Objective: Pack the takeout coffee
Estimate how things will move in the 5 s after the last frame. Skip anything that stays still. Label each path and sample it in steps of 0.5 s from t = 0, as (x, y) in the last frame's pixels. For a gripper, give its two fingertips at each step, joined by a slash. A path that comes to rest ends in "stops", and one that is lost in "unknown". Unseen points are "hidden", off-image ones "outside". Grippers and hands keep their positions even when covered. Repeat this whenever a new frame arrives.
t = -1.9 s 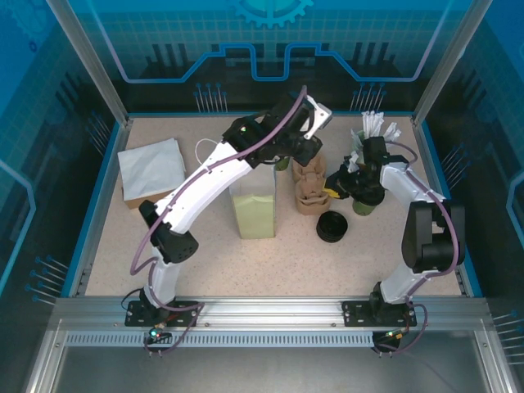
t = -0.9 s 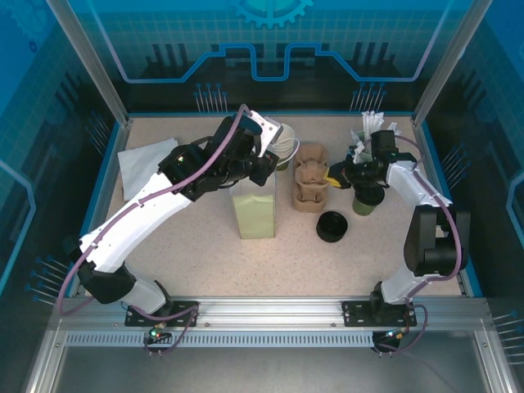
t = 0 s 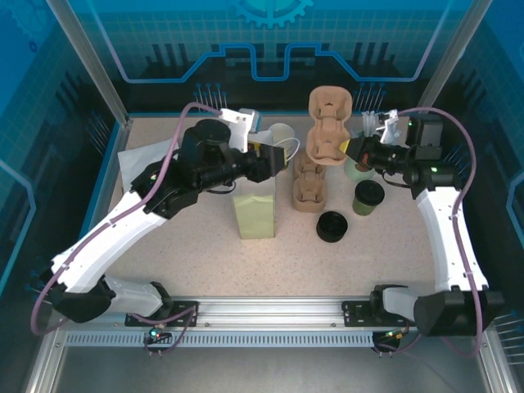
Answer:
brown pulp cup carrier: (329, 126) (329, 112) (323, 113) (318, 119) (313, 136) (309, 144) (309, 143) (308, 143) (308, 143) (303, 139) (276, 130)
robot's left gripper: (267, 148)/(284, 152) (301, 136)/(319, 139) (305, 135)/(312, 135) (305, 136)/(306, 136) (290, 160)/(290, 160) (289, 165)/(290, 165) (288, 165)/(289, 165) (289, 165)/(290, 165) (285, 164)/(293, 167) (218, 156)/(239, 157) (209, 189)/(227, 180)
robot's right gripper: (342, 148)/(342, 148) (343, 139)/(343, 139) (338, 140)/(338, 140) (335, 145)/(342, 147) (336, 156)/(358, 140) (312, 169)/(330, 132) (304, 158)/(315, 125) (303, 156)/(309, 134) (304, 155)/(309, 137) (301, 153)/(307, 135) (274, 139)/(281, 121)

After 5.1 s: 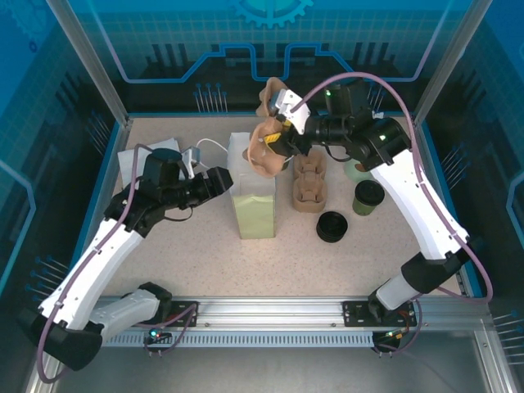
brown pulp cup carrier: (270, 128) (250, 142) (246, 149) (248, 153) (257, 158) (260, 156) (264, 161) (269, 167) (274, 173) (278, 177) (280, 180)
green paper bag with white handles: (253, 187) (253, 187) (253, 187) (252, 187) (255, 187) (259, 186) (260, 184) (264, 185) (268, 184) stops
robot's left gripper: (214, 189)/(231, 179) (225, 182)/(236, 176) (225, 183)/(234, 178) (223, 182)/(230, 178) (226, 182)/(230, 179) (235, 183)/(239, 181) (233, 181)/(237, 179) (235, 179)/(238, 178) (242, 170)/(244, 170) stops
robot's right gripper: (267, 139)/(273, 122) (246, 151)/(251, 141) (240, 158)/(244, 152) (246, 161)/(252, 155) (257, 163)/(263, 155) (259, 161)/(267, 154) (264, 165)/(272, 156) (268, 171)/(275, 161) (273, 176)/(280, 166) (277, 181)/(283, 171) (279, 187)/(285, 178)

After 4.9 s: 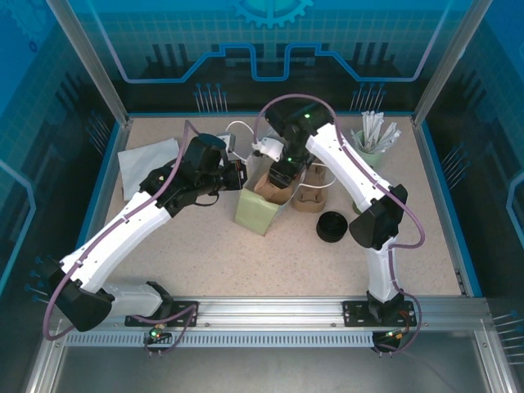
brown pulp cup carrier: (279, 179) (281, 182) (281, 186) (276, 194) (275, 196) (270, 196) (267, 194) stops
green paper bag with white handles: (271, 184) (272, 186) (273, 190) (273, 194) (271, 193) (266, 191) (263, 189) (260, 189) stops
robot's left gripper: (243, 172)/(244, 172) (243, 172)/(245, 172) (243, 174)/(245, 174) (244, 176)/(245, 176) (244, 177)/(245, 177) (240, 179)/(241, 179) (237, 181)/(239, 181) (224, 182)/(243, 180) (209, 185)/(236, 183) (194, 179)/(223, 177) (206, 142)/(238, 144)
robot's right gripper: (278, 185)/(284, 176) (279, 190)/(285, 182) (278, 196)/(284, 188) (278, 205)/(283, 197) (275, 206)/(282, 195) (264, 195)/(275, 178) (256, 167)/(271, 150) (276, 137)/(297, 120) (289, 152)/(311, 136) (290, 149)/(313, 138) (290, 151)/(313, 142)

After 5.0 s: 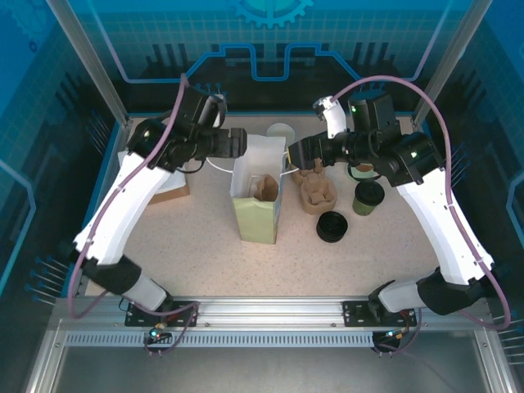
brown pulp cup carrier: (264, 194) (255, 193) (245, 191) (226, 194) (237, 192) (255, 196) (246, 201) stops
green paper bag with white handles: (258, 189) (254, 187) (250, 186) (225, 194) (242, 191) (260, 192) (247, 192) stops
robot's left gripper: (207, 140)/(239, 141) (230, 142)/(253, 145) (237, 147)/(237, 147) (211, 152)/(211, 152) (217, 153)/(217, 153) (227, 155)/(227, 155) (200, 171)/(221, 161) (187, 169)/(212, 156) (205, 179)/(219, 172) stops
robot's right gripper: (290, 151)/(313, 142) (296, 160)/(320, 151) (298, 161)/(319, 155) (302, 165)/(324, 159) (289, 173)/(309, 167) (289, 168)/(306, 164) (250, 186)/(264, 180) (239, 181)/(248, 177) (236, 190)/(245, 186) (243, 196)/(253, 190) (247, 207)/(257, 201)

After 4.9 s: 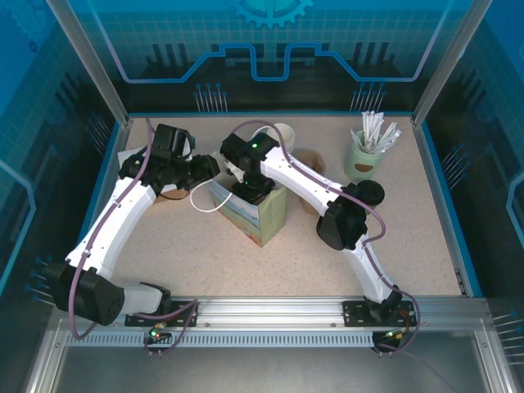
robot's right gripper: (247, 206)/(256, 200) (248, 210)/(256, 204) (248, 212)/(255, 207) (247, 210)/(250, 209) (245, 212)/(247, 210) (242, 216)/(245, 214) (241, 214)/(244, 213) (237, 204)/(243, 202) (238, 203)/(244, 200) (240, 190)/(247, 186) (247, 169)/(255, 166)

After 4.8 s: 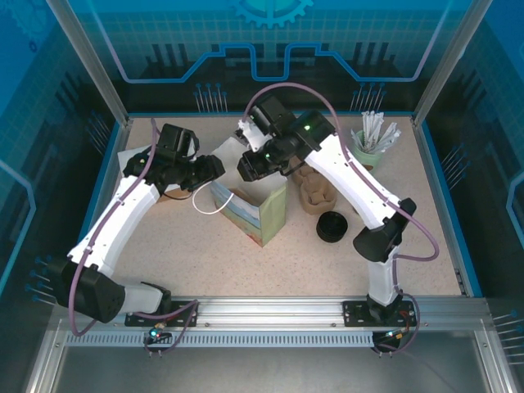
robot's left gripper: (207, 179)/(221, 172) (203, 169)/(223, 159) (193, 168)/(216, 158) (175, 175)/(202, 162) (168, 182)/(196, 168) stops
robot's right gripper: (244, 176)/(251, 173) (249, 161)/(257, 158) (249, 154)/(258, 151) (314, 133)/(334, 131) (359, 184)/(390, 188) (360, 194)/(391, 196) (357, 197)/(387, 199) (356, 199)/(385, 200) (355, 195)/(384, 195) stops

